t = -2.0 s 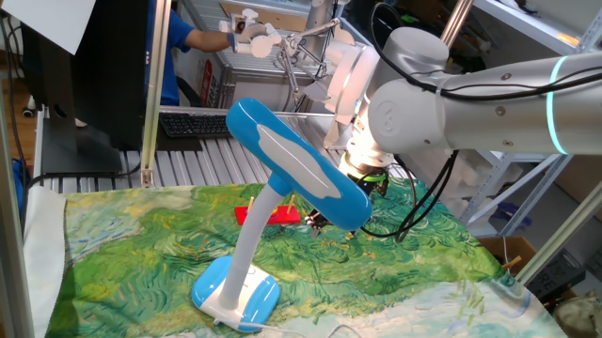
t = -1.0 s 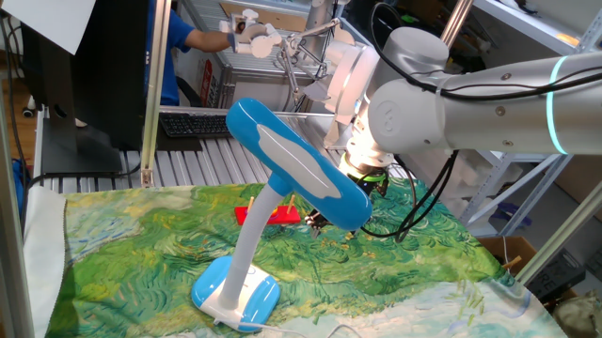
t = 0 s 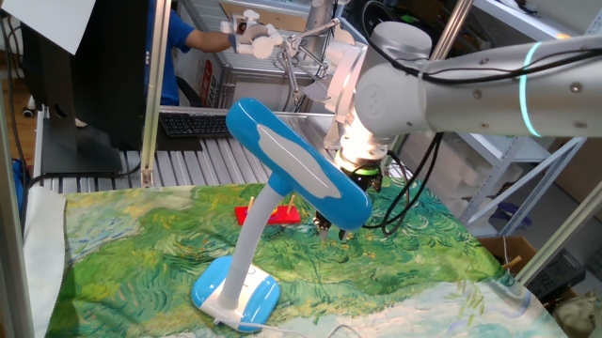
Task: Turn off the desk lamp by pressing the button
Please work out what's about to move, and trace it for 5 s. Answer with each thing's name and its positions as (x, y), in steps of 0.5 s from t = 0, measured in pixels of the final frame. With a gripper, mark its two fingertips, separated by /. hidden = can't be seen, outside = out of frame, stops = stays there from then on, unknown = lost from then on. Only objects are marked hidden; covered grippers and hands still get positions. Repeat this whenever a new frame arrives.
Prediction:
gripper: (319, 238)/(342, 238) (329, 239)/(333, 239) (329, 234)/(329, 234) (322, 231)/(322, 231) (312, 230)/(312, 230) (300, 230)/(300, 230) (292, 234)/(292, 234) (288, 236)/(288, 236) (283, 239)/(283, 239) stops

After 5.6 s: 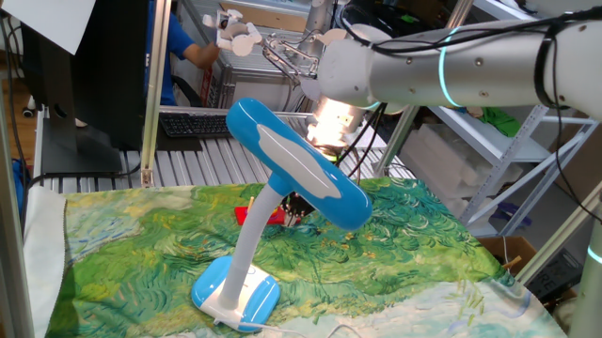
gripper: (285, 227)/(285, 227) (288, 224)/(288, 224) (298, 217)/(298, 217) (298, 220)/(298, 220) (293, 223)/(293, 223) (289, 225)/(289, 225) (289, 225)/(289, 225) (289, 225)/(289, 225) (289, 225)/(289, 225) (288, 224)/(288, 224) (277, 220)/(277, 220)

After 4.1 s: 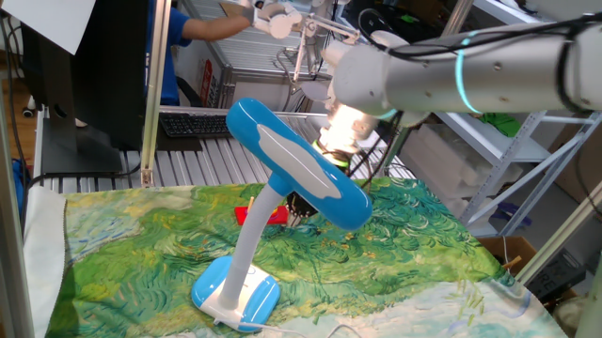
gripper: (290, 226)/(290, 226) (288, 224)/(288, 224) (275, 220)/(275, 220) (272, 219)/(272, 219) (271, 221)/(271, 221) (265, 229)/(265, 229) (266, 233)/(266, 233) stops

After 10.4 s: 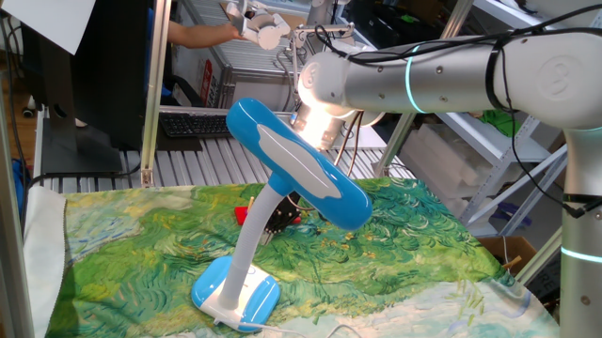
gripper: (262, 244)/(262, 244) (262, 244)/(262, 244) (259, 244)/(265, 245) (259, 244)/(265, 244) (257, 243)/(267, 245) (256, 243)/(269, 245) (257, 249)/(270, 251) (257, 252)/(270, 254) (257, 258)/(270, 260) stops

